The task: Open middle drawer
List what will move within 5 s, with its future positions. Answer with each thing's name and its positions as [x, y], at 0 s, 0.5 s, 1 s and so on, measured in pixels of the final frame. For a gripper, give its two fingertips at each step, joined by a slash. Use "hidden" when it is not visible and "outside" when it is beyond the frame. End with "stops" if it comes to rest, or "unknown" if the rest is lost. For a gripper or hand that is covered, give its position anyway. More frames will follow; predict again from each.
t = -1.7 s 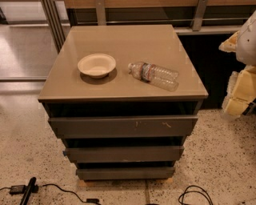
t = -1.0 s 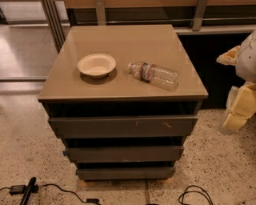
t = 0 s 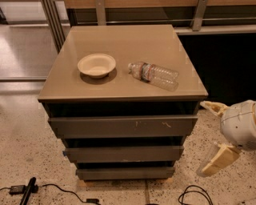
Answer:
robot gripper: [200, 104]/[199, 174] [196, 108]/[194, 177] [187, 120]/[180, 182] [179, 132]/[167, 187] [174, 137]/[163, 190] [169, 140]/[157, 189] [162, 143]/[150, 188] [156, 145]/[143, 188] [152, 146]/[139, 188] [151, 145]/[138, 187] [152, 141]/[140, 182]

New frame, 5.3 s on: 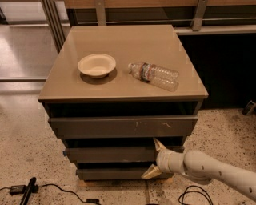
grey drawer: [124, 152] [124, 152] [124, 152] [124, 151] [124, 151] [124, 153] [124, 154] [122, 157] stops
robot gripper: [154, 139]/[142, 177] [159, 138]/[148, 175] [162, 138]/[151, 173] [162, 138]/[151, 169] [159, 139]/[151, 159] [156, 145]/[152, 156] [156, 147]/[153, 158] [155, 154]/[153, 163] [156, 155]/[153, 164] stops

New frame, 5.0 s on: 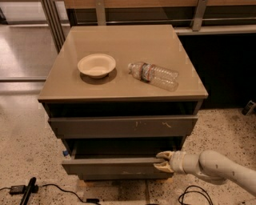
robot gripper: [156, 156]/[154, 165] [158, 151]/[153, 166] [161, 148]/[153, 169] [159, 156]/[156, 167] [161, 165]/[158, 174] [161, 165]/[158, 174] [161, 165]/[158, 173] [163, 161]/[158, 178] [166, 153]/[158, 193] [165, 157]/[158, 187] [163, 161]/[158, 181]

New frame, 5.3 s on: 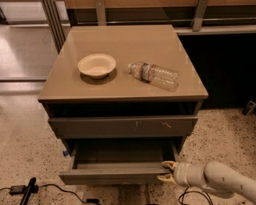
grey drawer: [122, 163] [122, 163] [122, 165] [122, 165] [122, 165] [122, 165] [122, 165] [122, 165] [122, 166] [121, 168] [122, 169]
robot gripper: [162, 164]/[157, 177] [161, 166]/[158, 179] [161, 169]/[158, 181] [162, 171]/[159, 183] [162, 171]/[159, 183] [164, 164]/[159, 182] [164, 161]/[158, 184] [165, 164]/[159, 184] [166, 172]/[163, 184] [168, 178]/[166, 187] [168, 180]/[166, 189]

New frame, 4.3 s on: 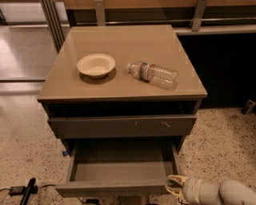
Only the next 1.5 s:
robot gripper: [168, 177]/[166, 187] [168, 179]/[166, 189] [169, 181]/[167, 190] [169, 183]/[167, 192]

